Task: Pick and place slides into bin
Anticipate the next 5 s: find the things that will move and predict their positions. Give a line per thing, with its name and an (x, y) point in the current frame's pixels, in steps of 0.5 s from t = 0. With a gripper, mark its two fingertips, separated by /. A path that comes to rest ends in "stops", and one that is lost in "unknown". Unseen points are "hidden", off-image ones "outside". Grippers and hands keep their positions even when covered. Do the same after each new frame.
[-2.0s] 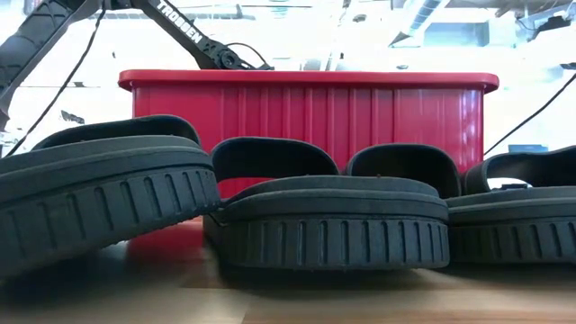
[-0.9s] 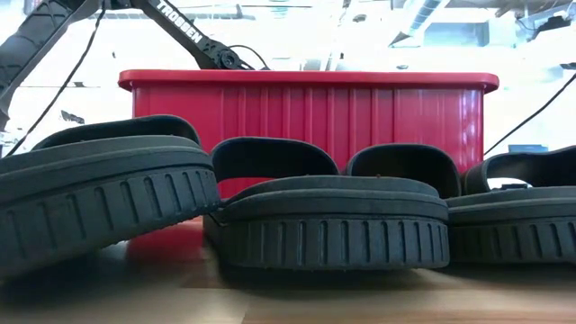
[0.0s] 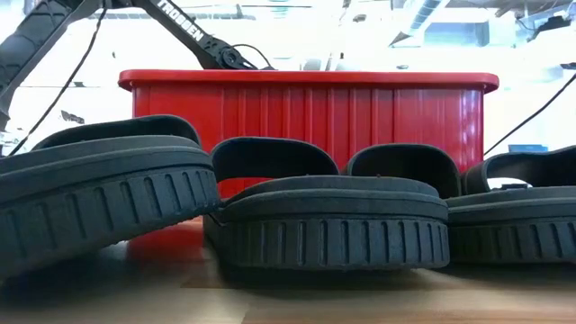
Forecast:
robot's left gripper: (260, 171)/(257, 177) (260, 169)/(258, 175) (258, 170)/(258, 176) (267, 164)/(267, 168) (266, 151)/(265, 154) (289, 70)/(289, 69) outside outside outside outside (164, 17)/(146, 2)

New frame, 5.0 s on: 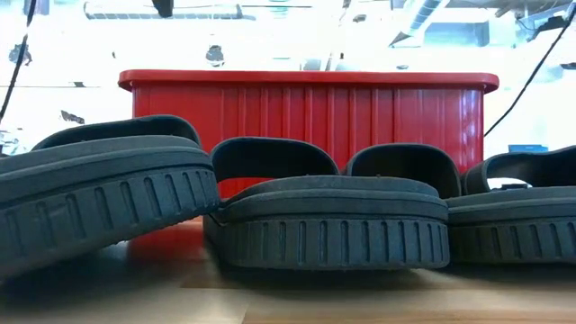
robot's left gripper: (164, 17)/(146, 2) (135, 15)/outside (135, 38)/(126, 17) (126, 112)/(114, 108) (135, 133)/(126, 134) (132, 138)/(125, 140) (99, 120)/(88, 125) (60, 136)/(36, 142) (35, 134)/(6, 141) (90, 103)/(72, 112) (130, 126)/(112, 140)

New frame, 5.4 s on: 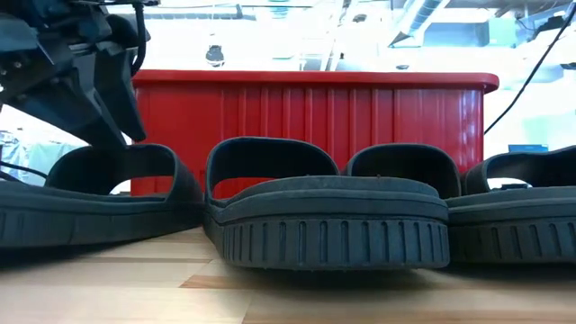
black slide sandal: (98, 202) (96, 197) (93, 162) (122, 78) (215, 17) (252, 10) (243, 42) hidden hidden hidden hidden
robot's left gripper: (142, 140)/(126, 155) (139, 158)/(124, 174) (145, 161)/(144, 162) (159, 74)/(159, 74) outside outside (244, 52)/(244, 52) (238, 92)/(238, 92) (233, 124)/(233, 124) (228, 135)/(228, 135) (227, 136)/(227, 136)

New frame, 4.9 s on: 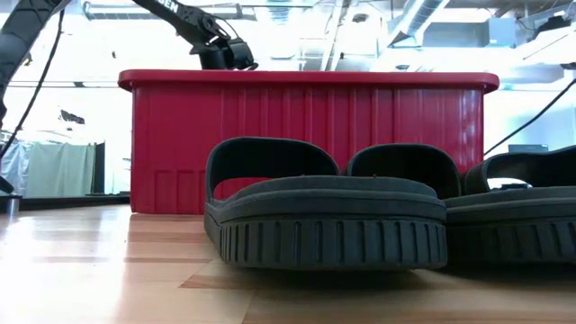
robot's left gripper: (228, 136)/(228, 136) (227, 137)/(227, 137) (227, 148)/(227, 148) (225, 148)/(225, 149) (219, 150)/(217, 152) (219, 151)/(216, 153) (221, 145)/(217, 146) (227, 139)/(224, 141) (233, 130)/(229, 133) (246, 88)/(245, 89) (266, 28)/(268, 22)

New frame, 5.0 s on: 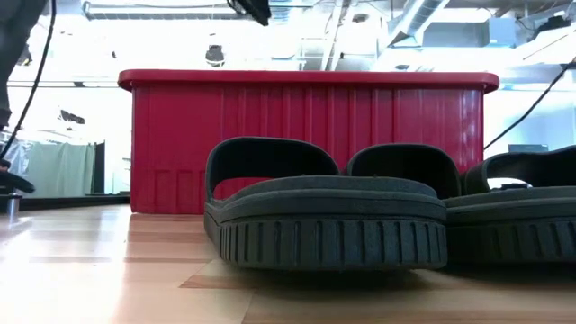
black slide sandal: (322, 209) (322, 209) (322, 209) (322, 209) (322, 209) (322, 209) (315, 208) (307, 206) (288, 173) (267, 133) (245, 92)
robot's left gripper: (266, 28)/(268, 22) outside outside outside outside outside outside outside outside outside outside
robot's right gripper: outside outside outside (294, 14)/(286, 33) (271, 104)/(269, 103) (287, 146)/(285, 135) (288, 160)/(282, 147) (280, 164)/(276, 152) (286, 171)/(281, 160) (278, 161)/(278, 161) (248, 110)/(248, 110)

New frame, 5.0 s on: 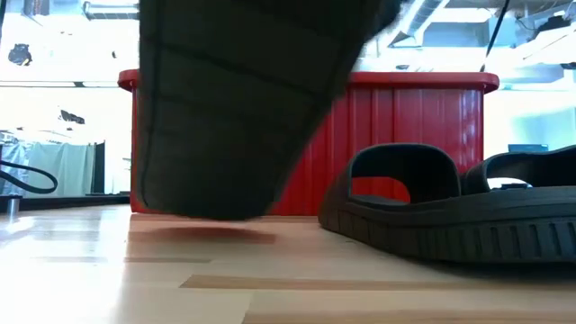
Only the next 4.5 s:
black slide sandal: (245, 92) hidden hidden hidden hidden (268, 14) (278, 36) (279, 66) (273, 86) (268, 102)
robot's right gripper: (248, 110)/(248, 110) (211, 18)/(211, 18) outside outside outside outside (288, 35)/(288, 35) (285, 63)/(285, 63) (276, 80)/(276, 80) (271, 99)/(271, 99)

